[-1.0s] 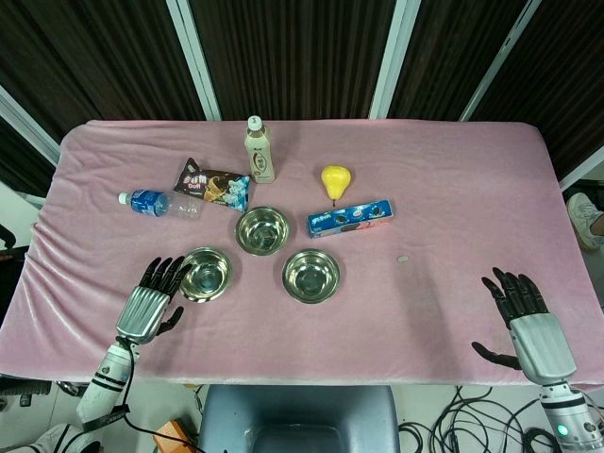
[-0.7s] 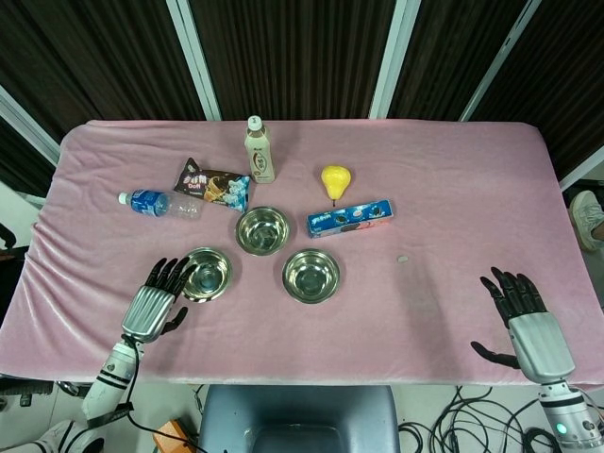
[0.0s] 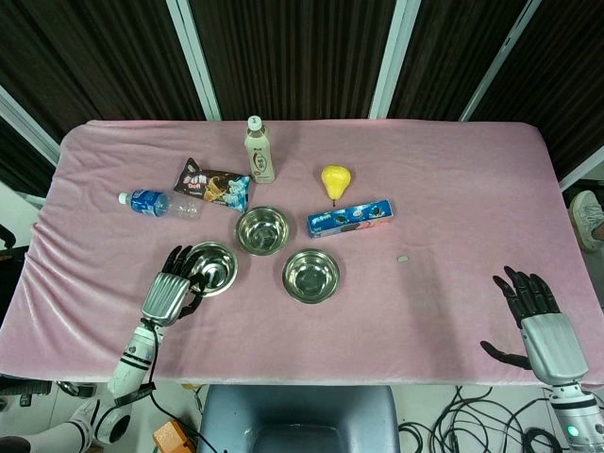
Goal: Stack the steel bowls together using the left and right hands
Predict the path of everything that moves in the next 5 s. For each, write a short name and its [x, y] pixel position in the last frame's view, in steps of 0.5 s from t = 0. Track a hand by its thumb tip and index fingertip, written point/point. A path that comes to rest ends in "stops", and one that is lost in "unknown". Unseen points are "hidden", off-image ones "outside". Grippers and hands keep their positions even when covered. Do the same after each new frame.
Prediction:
steel bowl: [210, 269] [223, 239] [258, 229] stops
steel bowl: [311, 276] [311, 276] [311, 276] [311, 276] [311, 276] [310, 276] [312, 274] [328, 267] [323, 251] [291, 219] [264, 225]
left robot hand: [201, 293]/[203, 280] [214, 266]/[216, 253] [243, 256]/[249, 237] [199, 270]/[205, 234] [130, 287]/[127, 243] [89, 296]/[79, 250] [87, 297]/[74, 251] [86, 298]/[72, 252] [83, 300]/[69, 253] [72, 302]/[56, 256] [52, 304]/[30, 257]
right robot hand: [481, 343]/[494, 277] [495, 342]/[516, 275] [512, 342]/[539, 274] [486, 335]/[498, 268] [411, 317]/[404, 268] [341, 303]/[325, 272] [317, 299]/[303, 276] [317, 292]/[306, 276] [311, 276]/[299, 259] [273, 248]/[263, 233] [246, 252]/[236, 238]

